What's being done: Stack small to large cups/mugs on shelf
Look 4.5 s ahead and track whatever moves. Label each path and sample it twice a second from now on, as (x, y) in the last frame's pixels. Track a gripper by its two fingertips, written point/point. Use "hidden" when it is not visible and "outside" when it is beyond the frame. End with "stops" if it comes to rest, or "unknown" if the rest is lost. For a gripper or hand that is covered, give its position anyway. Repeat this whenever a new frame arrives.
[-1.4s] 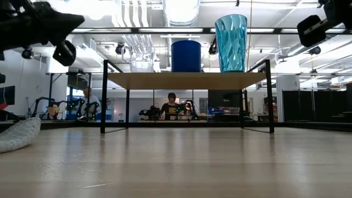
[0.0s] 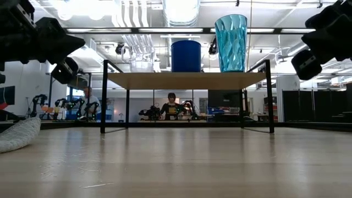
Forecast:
robot's right gripper: (304, 38)/(304, 38) (302, 46)/(302, 46) stops

